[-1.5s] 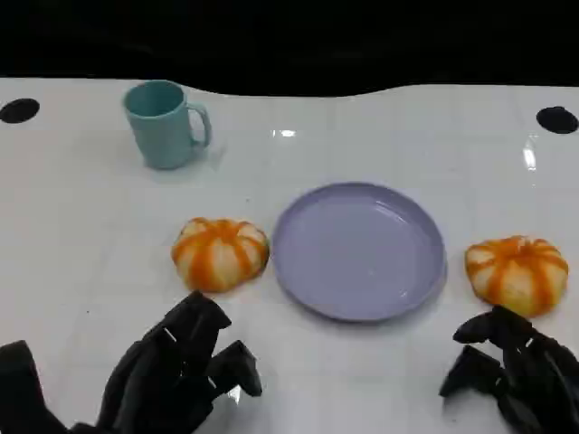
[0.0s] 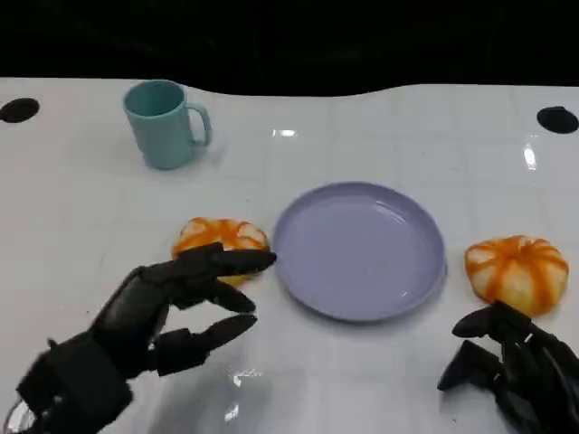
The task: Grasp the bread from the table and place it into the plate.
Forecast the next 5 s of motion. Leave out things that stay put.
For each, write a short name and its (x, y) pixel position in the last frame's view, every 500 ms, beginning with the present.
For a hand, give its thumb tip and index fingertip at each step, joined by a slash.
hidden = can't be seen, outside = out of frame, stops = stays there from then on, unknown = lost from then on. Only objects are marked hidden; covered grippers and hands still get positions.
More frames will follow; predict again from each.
orange striped bread bun: (220, 254) (220, 254) (220, 254) (220, 254) (220, 254) (215, 245) (209, 235) (239, 176) (305, 157) (355, 189) (356, 224)
left robot hand: (256, 318)/(276, 257) (230, 308)/(262, 218) (215, 298)/(252, 198) (217, 287)/(249, 203) (219, 276)/(246, 209) (214, 270)/(236, 213) (209, 263)/(225, 218) (234, 209)/(251, 161) (292, 190)/(316, 139) (335, 217)/(371, 174) (338, 245)/(379, 208)

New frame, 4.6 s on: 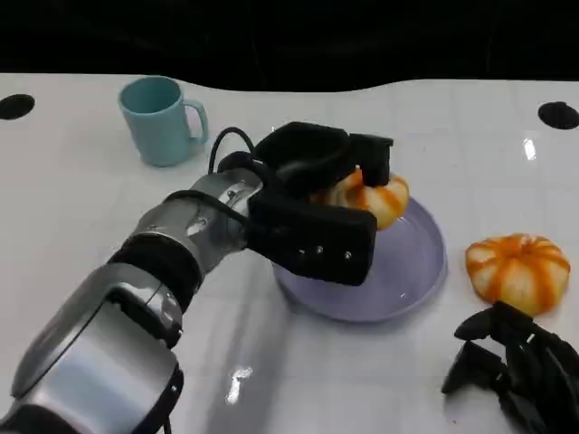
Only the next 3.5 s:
orange striped bread bun: (360, 198) (356, 231) (346, 266) (341, 263) stops
left robot hand: (340, 225)/(377, 184) (337, 250)/(379, 214) (347, 242)/(382, 181) (343, 205)/(367, 138) (328, 213)/(326, 150) (305, 262)/(292, 199) (281, 319)/(260, 254) (257, 376)/(229, 309)

